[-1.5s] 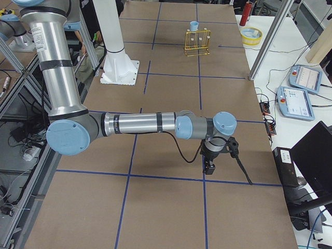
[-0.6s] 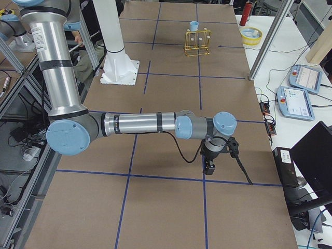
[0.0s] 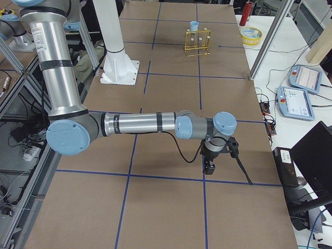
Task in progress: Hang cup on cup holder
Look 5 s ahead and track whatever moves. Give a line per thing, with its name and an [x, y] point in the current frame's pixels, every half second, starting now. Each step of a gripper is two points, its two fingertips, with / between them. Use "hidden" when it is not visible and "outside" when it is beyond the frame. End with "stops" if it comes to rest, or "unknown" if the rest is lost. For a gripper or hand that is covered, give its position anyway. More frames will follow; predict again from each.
robot's left gripper: outside outside outside outside [199, 4]/[199, 8] [191, 10]/[191, 14] [185, 15]/[186, 18] [183, 22]/[184, 27] [183, 25]/[184, 30] [187, 26]/[189, 31] [192, 25]/[194, 30]

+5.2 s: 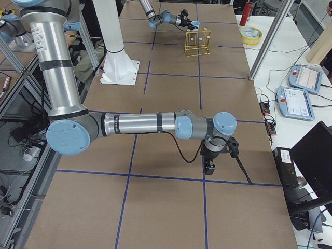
light blue cup: [195, 25] [196, 25] [196, 25] [195, 25] [195, 23] [196, 18] [196, 12] [196, 8] [195, 6] [194, 4] [192, 3]
robot's left gripper: [193, 25]/[196, 30] [195, 26]/[197, 31] [194, 27]/[197, 31] [194, 28]/[196, 33] [195, 29]/[197, 32] [196, 25]/[197, 29] [196, 17]/[196, 22] [197, 10]/[197, 16] [196, 4]/[195, 12] [197, 1]/[195, 9] outside/[193, 4]

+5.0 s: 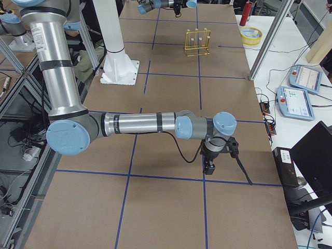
light blue cup: [191, 3] [188, 7] [187, 12] [187, 16] [187, 20] [188, 22] [188, 25] [189, 27] [189, 30] [189, 34] [188, 34]
robot's left gripper: outside/[193, 4] [191, 3]/[190, 6] [190, 12]/[188, 15] [189, 16]/[188, 18] [190, 20]/[189, 21] [191, 22]/[190, 23] [191, 25]/[190, 25] stops

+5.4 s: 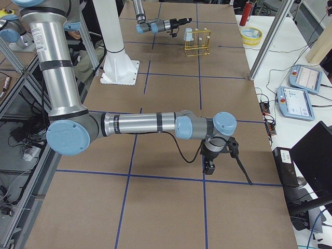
robot's left gripper: [191, 21]/[189, 23] [189, 12]/[188, 15] [188, 7]/[187, 13] [188, 8]/[187, 19] [188, 14]/[185, 25] [186, 21]/[183, 28] [188, 24]/[184, 27] [194, 18]/[189, 22] [195, 12]/[191, 16] [191, 7]/[190, 10] [188, 3]/[187, 6]

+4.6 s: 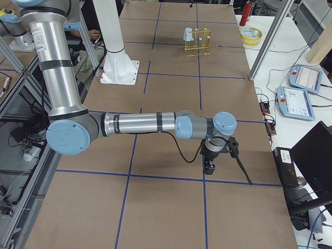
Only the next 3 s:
robot's left gripper: [190, 7]/[190, 10] [188, 0]/[187, 3] outside stops

